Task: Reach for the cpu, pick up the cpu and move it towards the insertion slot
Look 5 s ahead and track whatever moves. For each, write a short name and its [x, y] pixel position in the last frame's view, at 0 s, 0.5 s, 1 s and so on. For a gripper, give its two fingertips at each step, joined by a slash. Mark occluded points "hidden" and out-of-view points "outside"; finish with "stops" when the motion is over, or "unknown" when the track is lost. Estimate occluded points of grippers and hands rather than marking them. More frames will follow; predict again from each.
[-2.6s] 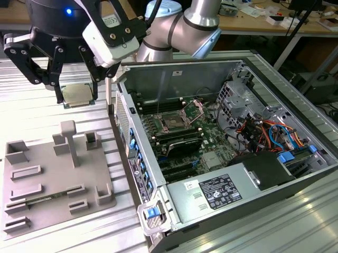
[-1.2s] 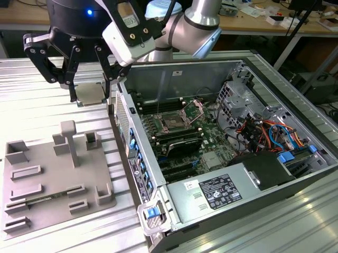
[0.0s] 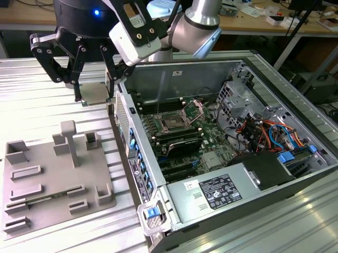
square silver CPU chip: [95, 94] [95, 94] [97, 93] [100, 93] [105, 93] [110, 92] [112, 92] [114, 92] [116, 92] [120, 91] [125, 91]
gripper: [109, 94]/[81, 98] [109, 94]/[81, 98] [111, 94]/[83, 98] [114, 94]/[87, 97] [119, 93]/[92, 97] [122, 93]/[96, 96] [125, 93]/[99, 96] [127, 92]/[101, 96] [128, 92]/[103, 96] [130, 92]/[105, 95] [132, 92]/[107, 95]

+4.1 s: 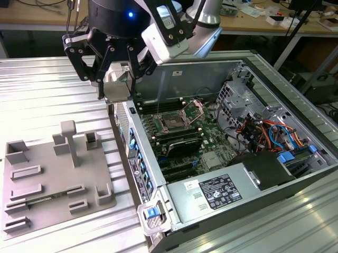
square silver CPU chip: [117, 92] [121, 91] [126, 91] [130, 91] [132, 90] [135, 90] [138, 90] [140, 90] [142, 90] [144, 90] [146, 89]
gripper: [129, 92]/[103, 96] [131, 92]/[105, 95] [133, 92]/[107, 95] [142, 91]/[118, 94] [147, 90]/[123, 94] [148, 90]/[124, 93] [149, 90]/[126, 93] [151, 90]/[127, 93] [152, 90]/[129, 93] [153, 90]/[130, 93] [156, 89]/[133, 92]

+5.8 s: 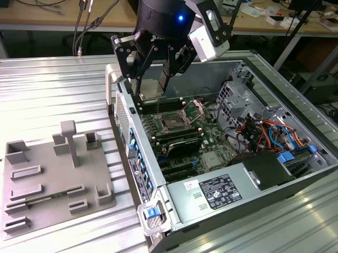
square silver CPU chip: [151, 89] [155, 89] [158, 88] [161, 88] [165, 88] [169, 87] [173, 86] [177, 86] [179, 85] stops
gripper: [161, 89]/[139, 92] [164, 89]/[141, 92] [166, 88]/[144, 91] [170, 88]/[148, 91] [174, 88]/[153, 90] [178, 87]/[157, 90] [184, 86]/[164, 89] [186, 86]/[166, 88] stops

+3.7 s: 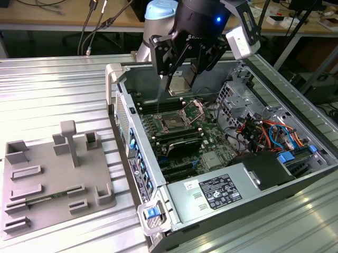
square silver CPU chip: [179, 85] [179, 85] [180, 84] [180, 83] [181, 82] [182, 81] [182, 79] [183, 78] [183, 76] [184, 74] [184, 73]
gripper: [186, 85]/[166, 88] [187, 84]/[167, 86] [187, 84]/[167, 86] [187, 83]/[167, 86] [188, 83]/[168, 85] [189, 81]/[169, 83] [189, 79]/[170, 81] [189, 77]/[170, 79] [189, 76]/[170, 78] [190, 74]/[171, 76] [191, 72]/[173, 74]

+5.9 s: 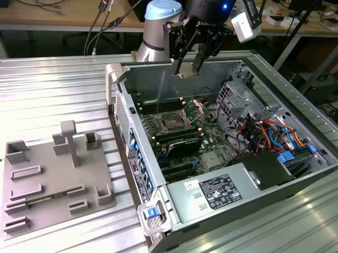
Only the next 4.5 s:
square silver CPU chip: [187, 70] [190, 68] [192, 67] [194, 65] [195, 64] [195, 62] [194, 61] [193, 58] [191, 56] [190, 56]
gripper: [194, 69]/[177, 71] [197, 68]/[179, 69] [199, 66]/[181, 68] [200, 65]/[183, 66] [201, 64]/[184, 65] [200, 61]/[184, 63] [200, 60]/[183, 61] [198, 58]/[182, 59] stops

